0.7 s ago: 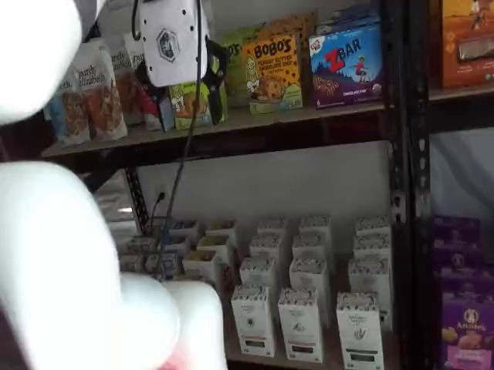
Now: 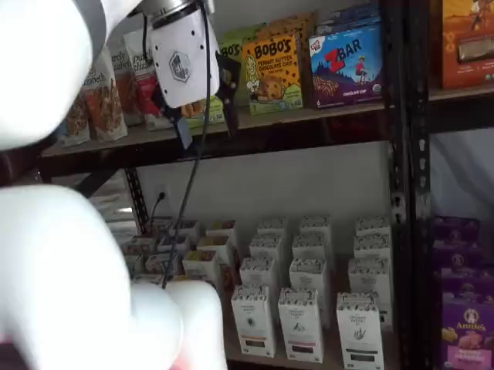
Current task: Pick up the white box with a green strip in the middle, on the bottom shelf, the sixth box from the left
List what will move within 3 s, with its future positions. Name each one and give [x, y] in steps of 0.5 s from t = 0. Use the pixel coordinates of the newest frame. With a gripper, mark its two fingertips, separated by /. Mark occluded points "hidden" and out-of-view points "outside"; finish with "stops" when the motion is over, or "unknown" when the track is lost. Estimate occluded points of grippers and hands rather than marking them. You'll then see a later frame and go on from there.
gripper: [190, 138]/[233, 127] [220, 171]/[261, 161] [245, 214]/[283, 207] [260, 261]/[296, 256] [271, 290]/[306, 287] [293, 305]/[327, 303] [305, 309]/[338, 308]

